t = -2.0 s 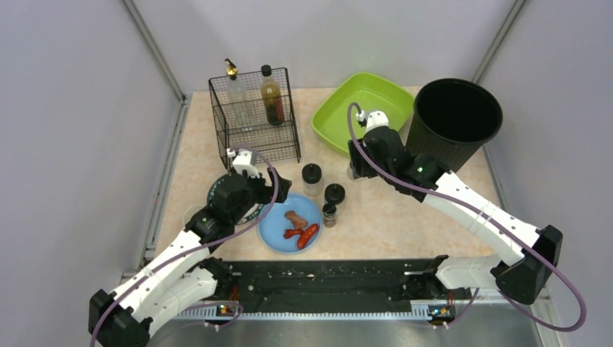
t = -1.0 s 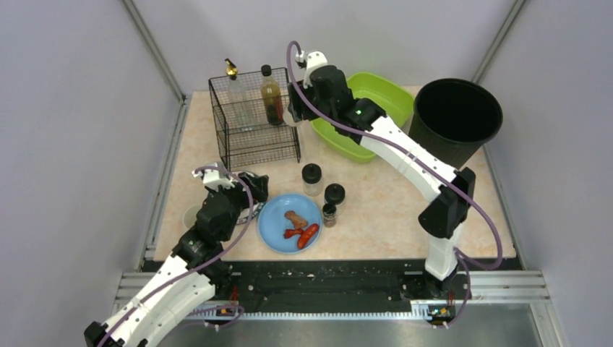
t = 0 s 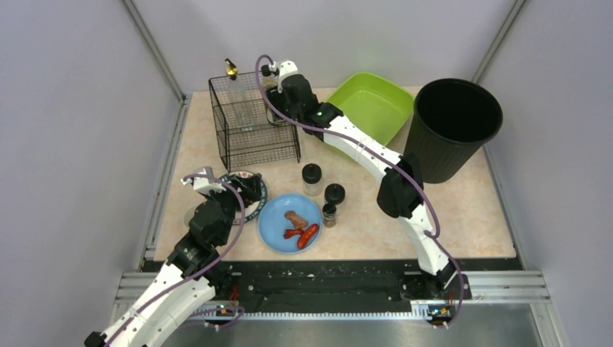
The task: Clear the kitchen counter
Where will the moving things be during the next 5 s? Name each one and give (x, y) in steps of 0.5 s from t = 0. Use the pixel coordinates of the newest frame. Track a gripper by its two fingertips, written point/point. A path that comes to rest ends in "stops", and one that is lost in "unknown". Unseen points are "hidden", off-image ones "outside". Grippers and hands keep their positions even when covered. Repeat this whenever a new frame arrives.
black-lidded glass jar: (275, 111) (274, 116) hidden hidden hidden hidden (276, 126) stops
robot's right gripper: (271, 108)/(286, 102) (270, 111)/(286, 106) (267, 118)/(282, 113) (266, 117)/(281, 112) (263, 118)/(282, 111) (262, 113)/(283, 104) (287, 122)/(310, 112) (299, 160)/(322, 147) (298, 176)/(320, 163) (302, 180)/(321, 170) (304, 178)/(319, 170)

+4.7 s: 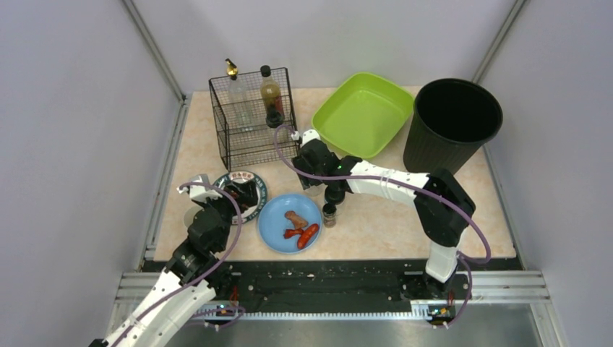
black-lidded glass jar: (312, 179) (306, 166) (300, 153) (281, 129) (261, 115) (253, 112) hidden hidden hidden hidden hidden
robot's left gripper: (230, 188)/(253, 179) (226, 189)/(248, 179) (219, 192)/(239, 180) stops
robot's right gripper: (303, 178)/(319, 170) (305, 179)/(320, 170) (294, 156)/(311, 147) (278, 124)/(296, 113) (252, 114)/(269, 104) (239, 109)/(256, 100) (235, 110)/(252, 102) (236, 114)/(253, 107) (240, 116)/(256, 111) (240, 116)/(256, 111) (234, 114)/(253, 108)

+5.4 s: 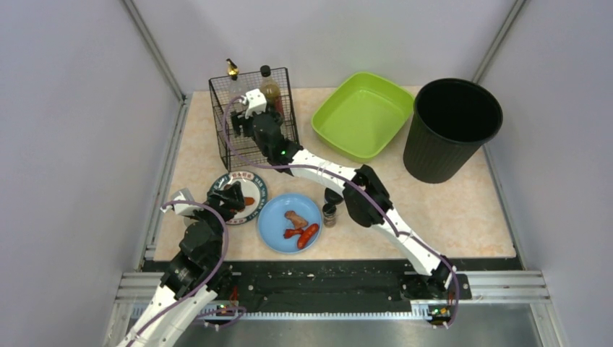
black-lidded glass jar: (334, 197) (334, 197) (334, 197) (334, 197) (334, 197) hidden hidden hidden (324, 177) (305, 165) (281, 149)
robot's right gripper: (231, 118)/(251, 110) (234, 104)/(257, 95) (265, 115)/(289, 104) (308, 152)/(332, 142) (322, 178)/(346, 169) (319, 192)/(344, 181) (322, 198)/(346, 189) (325, 196)/(342, 190) (321, 181)/(338, 174) (303, 152)/(322, 145) (277, 136)/(295, 127)

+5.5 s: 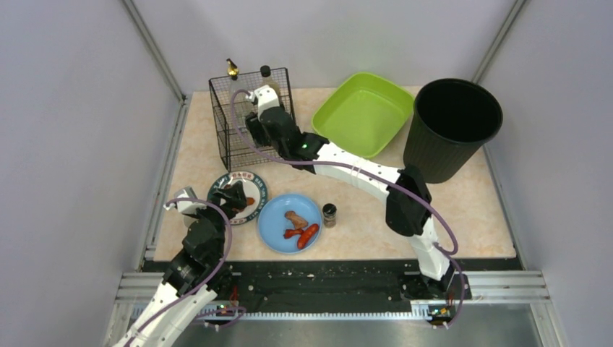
black-lidded glass jar: (258, 133) (253, 138) (248, 142) (244, 146) stops
robot's right gripper: (254, 130)/(271, 121) (244, 138)/(260, 129) (238, 144)/(254, 137) (231, 145)/(246, 139) (232, 146)/(247, 138) (228, 143)/(249, 131) (256, 135)/(280, 123) (294, 161)/(317, 148) (317, 195)/(339, 183) (322, 212)/(342, 200) (320, 213)/(339, 202)

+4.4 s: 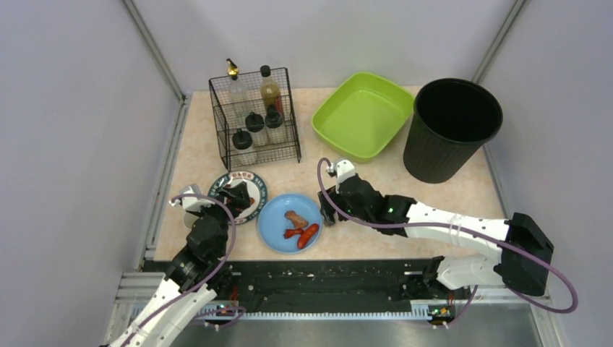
small spice shaker: (329, 215) (329, 215) (328, 210) (326, 206) (308, 182) (284, 152) (272, 136) stops
robot's right gripper: (322, 210)/(342, 198) (320, 212)/(339, 202) (322, 215)/(334, 208) (322, 207)/(331, 201) (304, 172)/(314, 166) (276, 144)/(286, 138) (266, 128)/(276, 123) (263, 136)/(273, 131) (266, 143)/(275, 138) (263, 145)/(277, 138) (265, 139)/(283, 130)

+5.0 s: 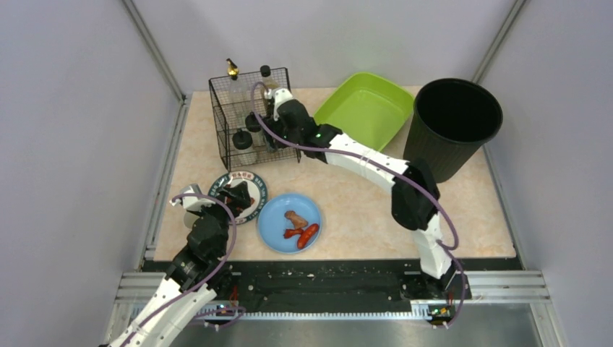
robot's left gripper: (223, 193)/(243, 182) (223, 193)/(244, 182) (223, 193)/(244, 182) (228, 192)/(249, 182) (244, 193)/(267, 187) (257, 207)/(279, 201) (256, 221)/(276, 212) (253, 236)/(272, 223) (262, 238)/(271, 229) (270, 236)/(270, 236) (277, 233)/(278, 233)
robot's right gripper: (264, 140)/(281, 132) (292, 149)/(311, 139) (315, 175)/(333, 164) (321, 202)/(337, 191) (316, 217)/(331, 207) (311, 216)/(325, 211) (309, 216)/(320, 213) (311, 213)/(317, 212) (315, 212)/(315, 212) (319, 215)/(320, 215) (325, 214)/(329, 214)

